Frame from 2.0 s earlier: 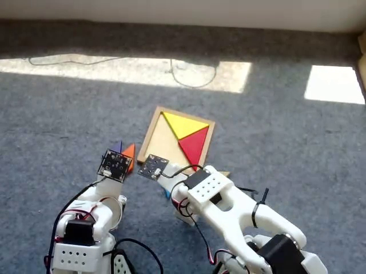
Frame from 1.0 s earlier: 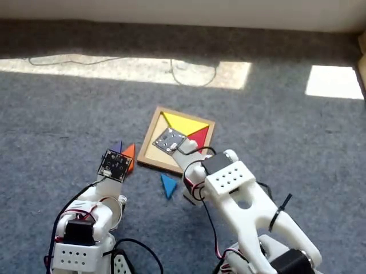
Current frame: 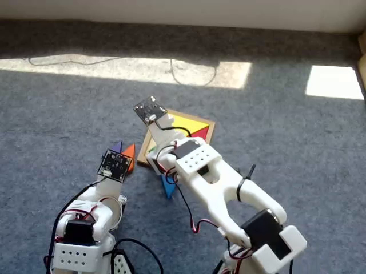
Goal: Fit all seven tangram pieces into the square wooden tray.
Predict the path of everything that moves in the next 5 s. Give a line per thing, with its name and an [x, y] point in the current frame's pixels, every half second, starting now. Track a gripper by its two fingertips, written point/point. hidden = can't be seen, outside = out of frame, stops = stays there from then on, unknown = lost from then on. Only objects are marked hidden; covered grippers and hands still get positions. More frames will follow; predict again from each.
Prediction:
green square piece: [160, 152] hidden hidden [171, 151] stops
small tan triangle: hidden hidden hidden [218, 178] [218, 178] [218, 178] [218, 178] [217, 178] [213, 178] [208, 169] [194, 150]
right gripper: [154, 159]/[168, 147] [161, 158]/[176, 147] [160, 159]/[179, 146] [186, 152]/[206, 143] [202, 158]/[223, 159] [206, 163]/[227, 167] [208, 169]/[227, 175] [209, 173]/[226, 180] [208, 175]/[220, 179] [203, 165]/[215, 166] [188, 148]/[200, 146]

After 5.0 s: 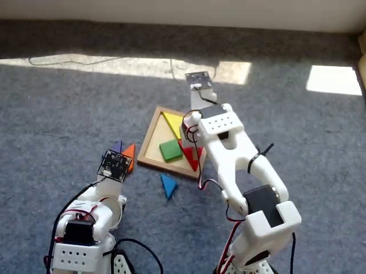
right gripper: [188, 148]/[200, 146] [184, 150]/[196, 146] [177, 164]/[188, 158] [178, 164]/[190, 159] [180, 165]/[192, 161] [179, 167]/[192, 163] [172, 177]/[186, 172] [164, 187]/[180, 181] [162, 179]/[176, 175] [161, 167]/[173, 165] [161, 155]/[171, 156]

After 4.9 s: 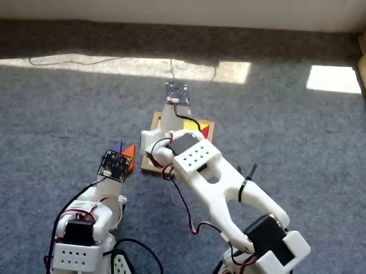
right gripper: [160, 156]/[171, 157] [162, 150]/[173, 152] [164, 146]/[175, 148] [164, 146]/[175, 148] [164, 147]/[176, 148] [163, 148]/[176, 149] [163, 149]/[178, 149] [162, 150]/[179, 150] [170, 147]/[185, 147] [187, 145]/[201, 147] [204, 143]/[216, 145]

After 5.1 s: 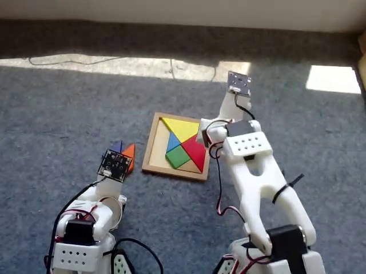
left gripper: [103, 202]/[108, 203] [103, 202]/[108, 203] [103, 202]/[108, 203] [103, 202]/[108, 203] [103, 202]/[108, 203] [103, 202]/[108, 203] [103, 202]/[108, 203] [102, 202]/[107, 203] [102, 201]/[106, 203] [90, 198]/[94, 199] [82, 186]/[87, 187]
right gripper: [207, 143]/[219, 145] [211, 132]/[217, 133] [214, 120]/[217, 120] [221, 113]/[224, 113] [246, 109]/[249, 109] [273, 115]/[276, 115] [262, 147]/[265, 148] [253, 168]/[257, 169] [249, 181]/[252, 182] stops

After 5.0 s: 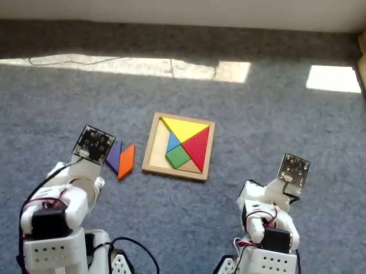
purple triangle: [114, 156] [114, 156] [114, 156] [112, 158] [107, 160] [105, 161] [105, 157] stops
left gripper: [82, 186]/[87, 187] [88, 171]/[102, 176] [94, 156]/[117, 165] [100, 152]/[121, 159] [97, 152]/[115, 157] [86, 161]/[112, 165] [86, 164]/[113, 163] [91, 159]/[114, 161] [92, 158]/[119, 163] [93, 156]/[119, 164] [93, 153]/[117, 161]

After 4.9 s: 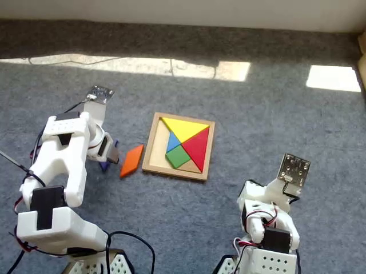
purple triangle: [105, 155] [105, 155] [106, 155] [106, 155] [126, 156] [151, 158] [158, 158] stops
left gripper: [93, 154]/[117, 163] [94, 151]/[116, 159] [96, 151]/[115, 161] [98, 151]/[114, 161] [118, 152]/[134, 159] [142, 154]/[159, 156] [149, 159]/[165, 155] [151, 163]/[166, 154] [147, 163]/[163, 154] [127, 162]/[142, 159] [116, 160]/[131, 162]

